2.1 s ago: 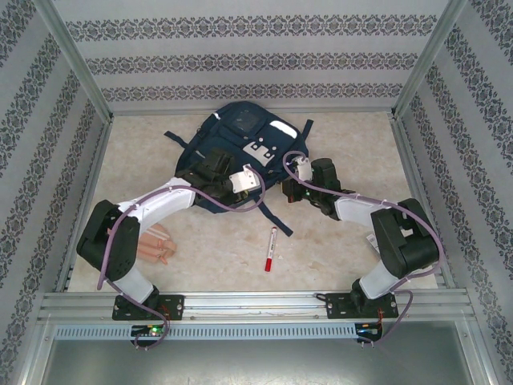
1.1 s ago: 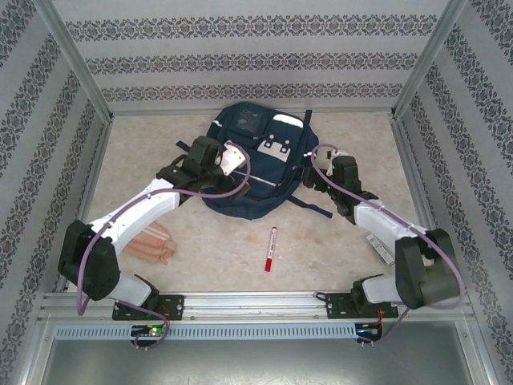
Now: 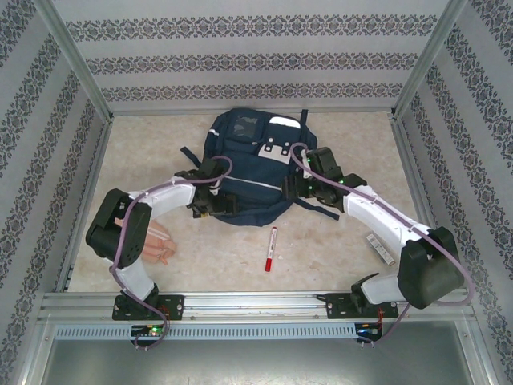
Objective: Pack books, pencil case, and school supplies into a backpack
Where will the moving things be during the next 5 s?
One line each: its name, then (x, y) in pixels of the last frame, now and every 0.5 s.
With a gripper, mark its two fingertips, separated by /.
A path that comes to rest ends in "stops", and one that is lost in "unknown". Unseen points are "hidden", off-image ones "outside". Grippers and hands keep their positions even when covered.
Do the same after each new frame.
white marker with red cap: (271, 249) (289, 260) (309, 266) (329, 273) (319, 269) (321, 270) (325, 271) (324, 271) stops
left gripper: (236, 207)/(236, 202) (254, 208)/(258, 200) (259, 205)/(263, 197) (264, 202)/(267, 193) (262, 201)/(266, 193) (246, 186)/(248, 182) (240, 184)/(242, 181) (239, 186)/(241, 183) (238, 185)/(239, 182) (236, 181)/(238, 179) (236, 179)/(238, 176)
right gripper: (282, 190)/(282, 184) (299, 170)/(300, 164) (304, 174)/(305, 169) (309, 179)/(310, 173) (308, 175)/(309, 169) (305, 172)/(303, 167) (306, 175)/(307, 164) (306, 177)/(307, 165) (303, 174)/(303, 165) stops

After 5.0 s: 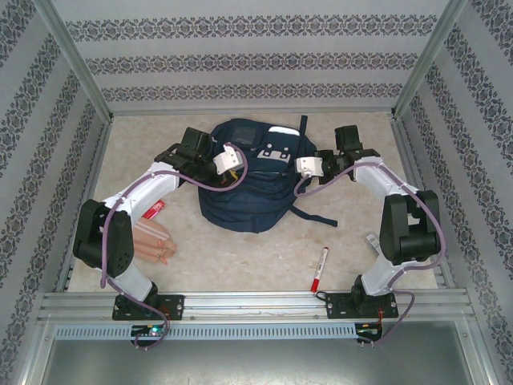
right gripper: (301, 174)/(301, 166) (299, 174)/(299, 166) (296, 189)/(295, 177) (282, 199)/(279, 188) (267, 208)/(262, 199) (274, 205)/(269, 197) (285, 199)/(282, 191) (292, 197)/(292, 189) (293, 204)/(296, 193) stops

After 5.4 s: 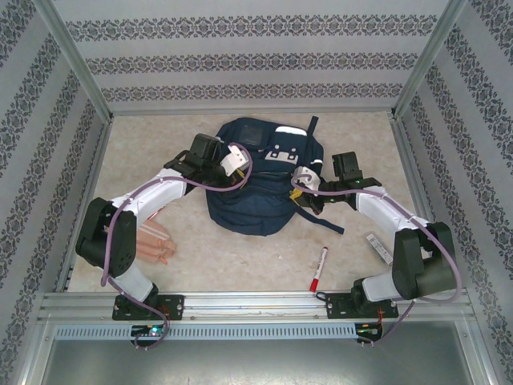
left gripper: (243, 177)/(244, 175) (240, 177)/(242, 175) (240, 178)/(241, 175) (244, 179)/(245, 176) (244, 180)/(245, 177) (247, 183)/(248, 181) (245, 182)/(246, 178) (243, 181)/(243, 176) (247, 187)/(247, 181) (256, 198)/(256, 191) (259, 202)/(259, 196)
right gripper: (292, 198)/(293, 192) (276, 202)/(278, 196) (267, 206)/(265, 201) (269, 195)/(269, 190) (257, 205)/(259, 197) (257, 208)/(263, 197) (258, 203)/(262, 193) (259, 198)/(260, 190) stops

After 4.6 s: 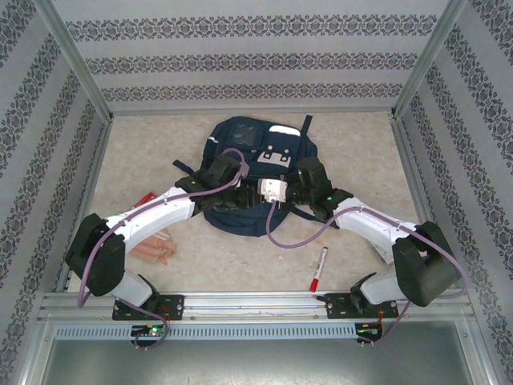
navy backpack: (258, 175) (258, 175) (258, 175) (261, 177) (264, 180) (264, 179) (271, 181) (269, 185) (265, 187) stops
left gripper: (257, 200)/(257, 193) (259, 203)/(259, 197) (252, 205)/(252, 199) (254, 209)/(255, 204) (256, 214)/(258, 209) (230, 202)/(232, 198) (239, 204)/(240, 200) (230, 197)/(232, 193) (214, 185)/(215, 181) (204, 169)/(204, 163) (186, 188)/(186, 177)
right gripper: (258, 195)/(258, 188) (259, 195)/(259, 188) (261, 197)/(261, 188) (264, 202)/(264, 187) (267, 207)/(267, 186) (267, 203)/(267, 187) (263, 205)/(263, 185) (257, 205)/(257, 190) (257, 207)/(257, 196) (256, 212)/(263, 177) (251, 196)/(267, 171)

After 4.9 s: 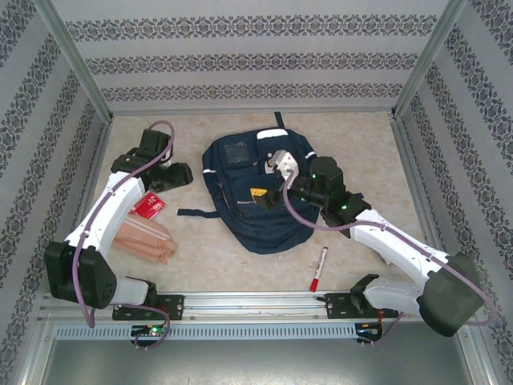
navy backpack: (263, 188) (263, 188) (263, 188) (263, 188) (263, 188) (263, 188) (263, 188) (263, 188) (263, 188) (264, 180) (264, 175)
pink pencil case: (143, 240) (143, 240) (143, 240) (158, 225) (196, 199) (244, 174) (311, 152) (329, 164) (329, 170) (323, 175) (304, 191)
left gripper: (192, 179)/(189, 169) (160, 223)/(172, 210) (156, 246)/(168, 236) (166, 238)/(175, 229) (187, 227)/(189, 215) (214, 222)/(207, 205) (249, 208)/(240, 187) (265, 228)/(263, 209) (267, 224)/(266, 218) (268, 199)/(269, 195) (261, 168)/(263, 164)
right gripper: (252, 192)/(269, 166) (249, 208)/(263, 190) (234, 219)/(247, 203) (216, 217)/(230, 202) (229, 198)/(240, 186) (262, 172)/(266, 162) (321, 150)/(320, 144) (339, 164)/(338, 158) (338, 170)/(337, 164) (331, 173)/(331, 167) (311, 187)/(311, 181)

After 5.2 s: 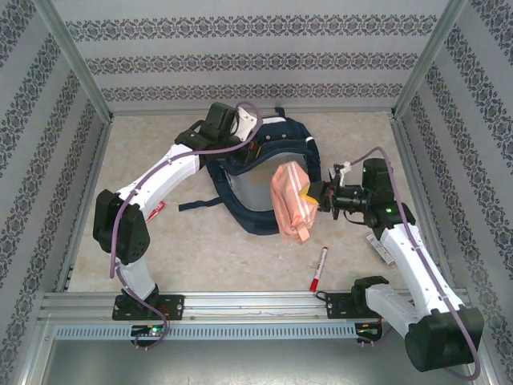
navy backpack: (263, 174) (265, 174) (267, 174) (268, 173) (263, 171) (263, 169) (264, 168) (262, 167) (260, 167) (258, 167) (254, 167)
pink pencil case: (293, 201) (284, 188) (274, 174) (267, 162) (265, 158) (263, 157) (262, 158) (259, 153) (255, 153) (251, 155) hidden
left gripper: (256, 154)/(258, 149) (264, 151)/(266, 146) (271, 149)/(273, 143) (276, 148)/(278, 140) (272, 153)/(275, 135) (257, 178)/(260, 167) (249, 171)/(252, 165) (245, 158)/(247, 153) (244, 160)/(246, 155) (243, 162)/(245, 157) (248, 179)/(250, 175)
right gripper: (301, 196)/(301, 190) (291, 186)/(291, 180) (282, 176)/(282, 171) (273, 167)/(274, 162) (267, 162)/(271, 157) (265, 160)/(270, 156) (265, 160)/(270, 155) (254, 157)/(264, 147) (267, 161)/(274, 146) (282, 166)/(286, 147) (326, 184)/(324, 166)

